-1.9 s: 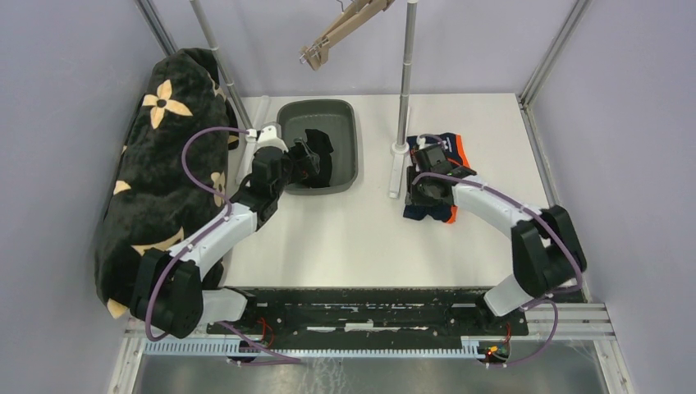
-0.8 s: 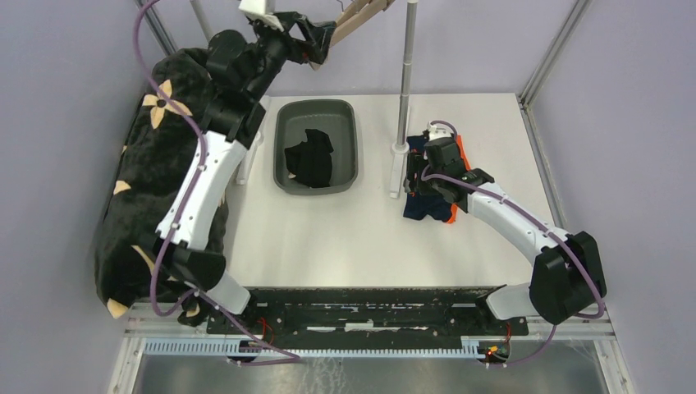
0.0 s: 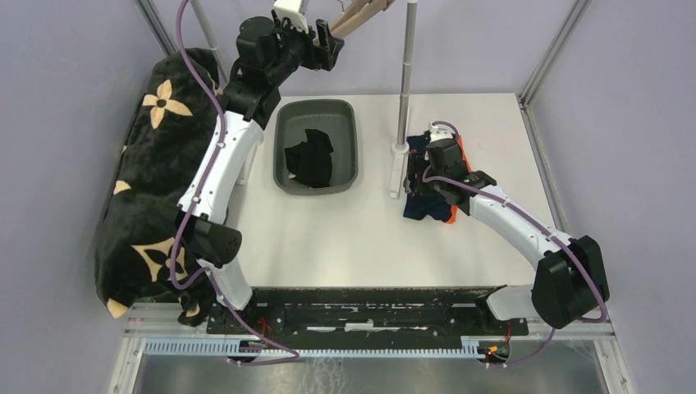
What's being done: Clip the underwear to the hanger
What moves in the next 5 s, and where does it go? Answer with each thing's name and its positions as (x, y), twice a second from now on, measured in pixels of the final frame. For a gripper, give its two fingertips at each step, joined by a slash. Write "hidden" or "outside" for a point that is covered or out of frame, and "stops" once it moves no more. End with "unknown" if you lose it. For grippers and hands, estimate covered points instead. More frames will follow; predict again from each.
wooden clip hanger: (348, 28) (352, 24) (350, 22) (350, 20) (350, 20) (338, 17) (337, 35) (347, 114) (342, 128) (340, 137) (340, 141)
wooden clip hanger: (338, 25) (346, 21) (319, 119) (307, 109) (315, 118) stops
robot's left gripper: (317, 34)/(343, 42) (323, 35)/(334, 39) (322, 30)/(331, 34) (321, 29)/(331, 33) (322, 30)/(331, 33) (318, 29)/(328, 32) (308, 42)/(318, 44) (325, 127)/(334, 128) (314, 145)/(322, 145) (312, 155)/(320, 156) (313, 158)/(320, 159)
robot's right gripper: (405, 183)/(426, 183) (404, 183)/(425, 183) (403, 183)/(425, 183) (403, 183)/(425, 183) (403, 183)/(425, 183) (403, 183)/(425, 183) (404, 182)/(425, 182) (420, 180)/(445, 181) (413, 179)/(439, 174) (413, 181)/(437, 172) (414, 190)/(438, 188)

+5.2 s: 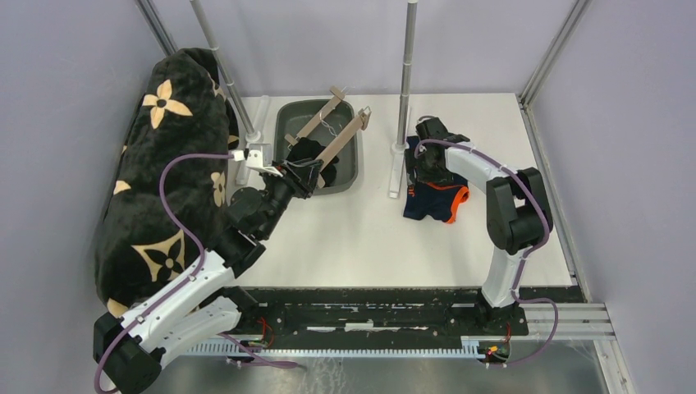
navy underwear with orange trim: (436, 178) (436, 178) (436, 178) (437, 178) (439, 178) (440, 178) (446, 181) (453, 190) (454, 193) stops
robot's right gripper: (412, 185)/(436, 184) (412, 176)/(437, 175) (405, 154)/(429, 155) (419, 158)/(442, 161) (420, 144)/(443, 149) (423, 147)/(444, 155) (458, 156)/(476, 171) (440, 136)/(465, 142) (420, 176)/(447, 174) (420, 188)/(446, 185) (427, 190)/(440, 189)

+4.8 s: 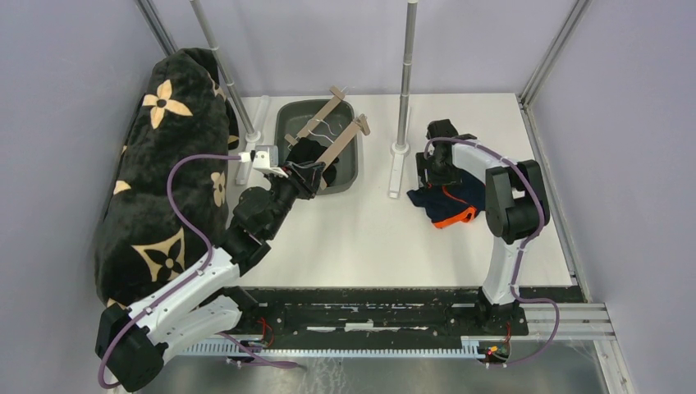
wooden clip hanger: (339, 147) (339, 147) (352, 151) (357, 153) (339, 140) (338, 131) (346, 133) (338, 155) (336, 167) stops
navy underwear with orange trim: (452, 195) (452, 198) (421, 198) (403, 193) (401, 179) (390, 177) (377, 191) (377, 201) stops
robot's left gripper: (315, 162)/(322, 162) (314, 162)/(321, 162) (324, 164)/(331, 166) (327, 167)/(333, 170) (313, 163)/(319, 164) (312, 146)/(318, 145) (319, 147)/(323, 146) (315, 173)/(319, 172) (313, 185)/(316, 183) stops
robot's right gripper: (423, 190)/(446, 189) (432, 190)/(432, 190) (407, 184)/(407, 184) (397, 177)/(397, 177) (398, 157)/(398, 157) (388, 154)/(388, 154) (369, 175)/(369, 175) (369, 187)/(369, 187) stops

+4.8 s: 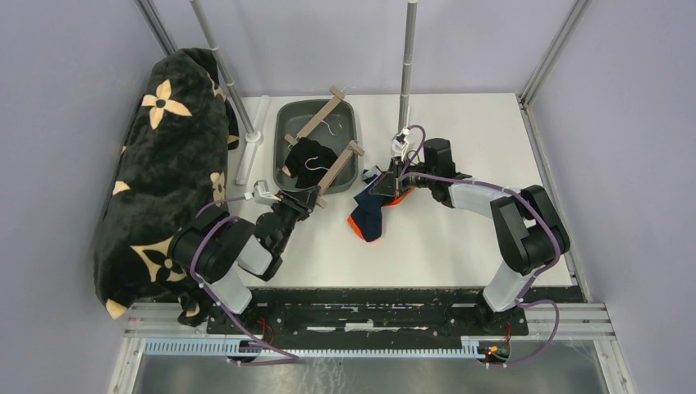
wooden clip hanger: (337, 171) (337, 171) (334, 170) (335, 168) (343, 145) (360, 133) (375, 137) (378, 137) stops
robot's left gripper: (314, 188)/(318, 185) (314, 188)/(318, 184) (315, 187)/(317, 185) (317, 185)/(317, 185) (321, 160)/(322, 160) (336, 149)/(336, 149) (352, 156)/(352, 156) stops

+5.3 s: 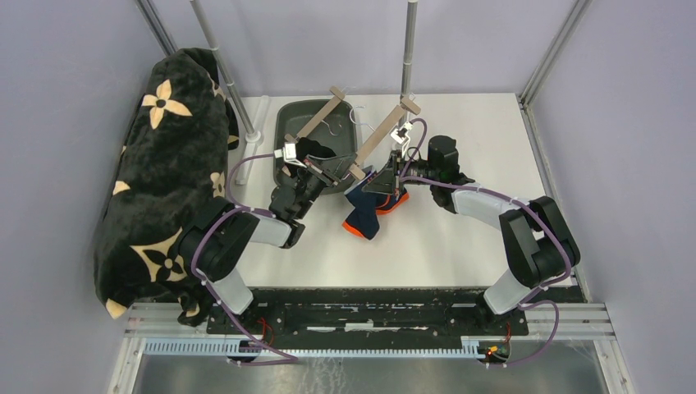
wooden clip hanger: (381, 135) (380, 137) (378, 138) (379, 139) (380, 141) (381, 141) (383, 141) (383, 142) (383, 144) (383, 144) (380, 158)

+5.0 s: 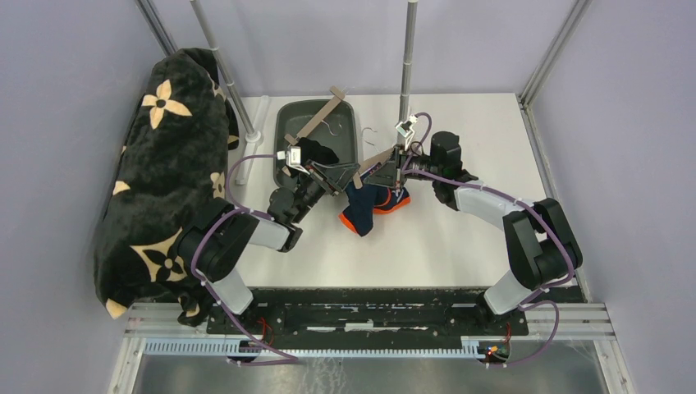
wooden clip hanger: (381, 158) (376, 161) (373, 169) (371, 176) (370, 179) (370, 174) (372, 170) (377, 167) (380, 168) (373, 176) (366, 184)
navy underwear with orange trim: (372, 199) (376, 205) (372, 208) (368, 212) (366, 214) (369, 212) (371, 211) (373, 212) (376, 214) stops
robot's left gripper: (355, 163)/(359, 164) (352, 181)/(356, 181) (347, 192)/(351, 191) (344, 190)/(348, 190) (344, 188)/(347, 188) (345, 187)/(348, 186) (346, 184)/(349, 184) (351, 185)/(354, 185) (329, 158)/(334, 157) (349, 131)/(354, 131) (353, 143)/(359, 141)
robot's right gripper: (365, 180)/(365, 180) (366, 190)/(366, 190) (364, 199)/(369, 198) (375, 189)/(385, 194) (376, 175)/(381, 183) (378, 166)/(381, 174) (374, 157)/(376, 164) (372, 154)/(372, 155) (374, 149)/(374, 150) (356, 170)/(356, 170) (351, 179)/(352, 179)

